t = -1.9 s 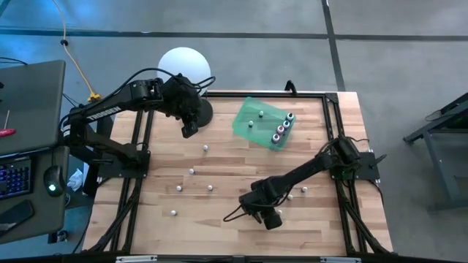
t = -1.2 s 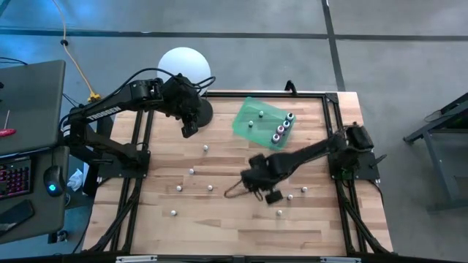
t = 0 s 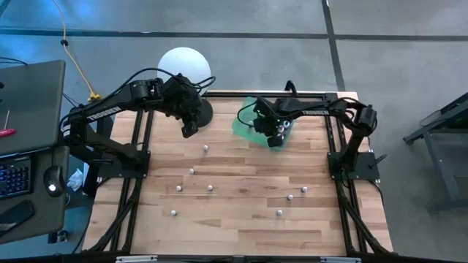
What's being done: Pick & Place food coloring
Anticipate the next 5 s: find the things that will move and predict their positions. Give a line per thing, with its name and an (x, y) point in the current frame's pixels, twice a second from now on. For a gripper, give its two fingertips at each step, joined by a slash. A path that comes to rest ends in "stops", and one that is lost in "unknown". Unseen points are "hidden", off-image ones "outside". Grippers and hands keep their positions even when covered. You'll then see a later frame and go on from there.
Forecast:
robot's left gripper: (200, 112)/(203, 120) (200, 112)/(203, 120) (200, 112)/(203, 120) (197, 115)/(199, 122) (198, 114)/(200, 121) (199, 113)/(201, 120) (202, 111)/(204, 118) (202, 111)/(204, 118) (202, 111)/(204, 118) (202, 111)/(204, 118) (196, 122)/(197, 130)
robot's right gripper: (264, 134)/(263, 131) (263, 135)/(262, 129) (257, 150)/(256, 144) (295, 188)/(295, 183) (306, 192)/(306, 187) (304, 192)/(304, 189) (266, 149)/(266, 145) (268, 116)/(268, 113) (272, 121)/(272, 118) (275, 120)/(275, 115) (268, 121)/(268, 116)

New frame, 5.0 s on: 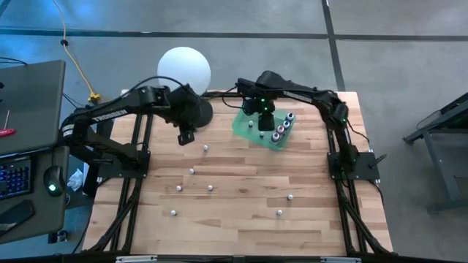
small white-capped food coloring bottle: (205, 148) (205, 148) (205, 148) (205, 148) hidden (237, 121) hidden hidden hidden (245, 123) (245, 123)
robot's left gripper: (196, 122)/(197, 130) (201, 138)/(203, 144) (204, 141)/(206, 146) (205, 144)/(207, 150) (215, 140)/(216, 142) (240, 122)/(241, 125) (246, 122)/(247, 124) (243, 125)/(245, 129) (243, 117)/(244, 123) (210, 147)/(210, 153) (195, 171)/(194, 176)
robot's right gripper: (268, 121)/(268, 116) (260, 137)/(259, 131) (260, 154)/(258, 148) stops

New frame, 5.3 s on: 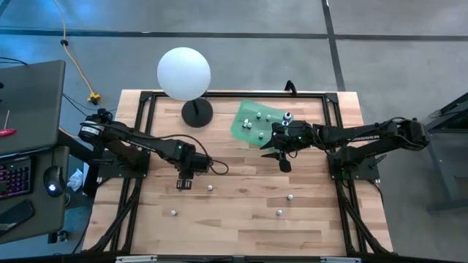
robot's left gripper: (191, 169)/(191, 175) (191, 166)/(190, 172) (178, 166)/(178, 171) (179, 165)/(179, 170) (196, 165)/(196, 165) (221, 152)/(221, 152) (224, 147)/(224, 147) (228, 147)/(228, 147) (228, 148)/(228, 148) (228, 145)/(228, 148) (232, 146)/(231, 153)
robot's right gripper: (261, 156)/(260, 150) (261, 156)/(260, 150) (261, 156)/(260, 150) (261, 156)/(260, 150) (260, 156)/(259, 149) (244, 156)/(243, 150) (232, 153)/(232, 146) stops

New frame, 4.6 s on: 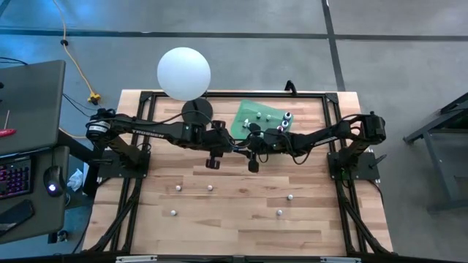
robot's left gripper: (228, 143)/(228, 147) (231, 146)/(231, 153) (209, 127)/(210, 134) (194, 128)/(196, 135) (201, 140)/(202, 147) (224, 144)/(225, 152) (231, 145)/(231, 153) (230, 147)/(230, 154) (229, 145)/(229, 153) stops

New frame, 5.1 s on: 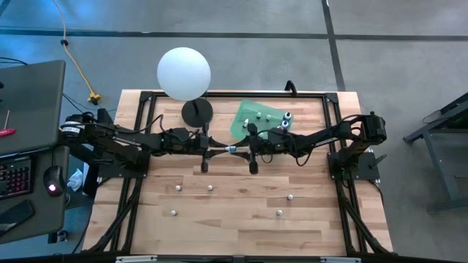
small blue food coloring bottle: (230, 149) (232, 140) hidden hidden hidden hidden hidden (235, 131) stops
robot's left gripper: (228, 148)/(228, 150) (229, 139)/(229, 141) (239, 122)/(239, 123) (237, 120)/(238, 122) (236, 122)/(236, 124) (236, 123)/(235, 127) (224, 148)/(223, 152) (217, 183)/(215, 188) (210, 181)/(209, 185) (207, 174)/(207, 179) (209, 185)/(209, 189)
robot's right gripper: (230, 153)/(230, 147) (246, 145)/(248, 136) (272, 133)/(276, 123) (277, 142)/(281, 134) (277, 141)/(280, 133) (277, 142)/(280, 133) (276, 142)/(280, 134) (275, 145)/(278, 136) (273, 147)/(275, 139) stops

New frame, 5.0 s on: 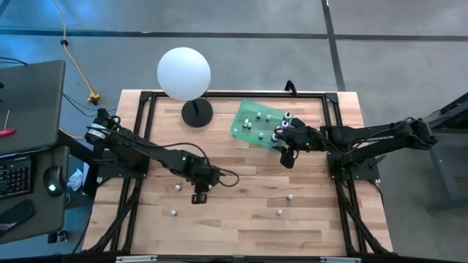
small white-capped food coloring bottle: (210, 188) (210, 188) hidden hidden hidden hidden hidden hidden (241, 120) stops
robot's left gripper: (209, 185)/(209, 189) (209, 186)/(209, 190) (212, 187)/(212, 190) (236, 153)/(235, 156) (246, 116)/(246, 119) (242, 118)/(242, 121) (241, 115)/(241, 120) (229, 123)/(229, 129) (192, 154)/(193, 159) (179, 184)/(179, 190) (179, 185)/(180, 190)

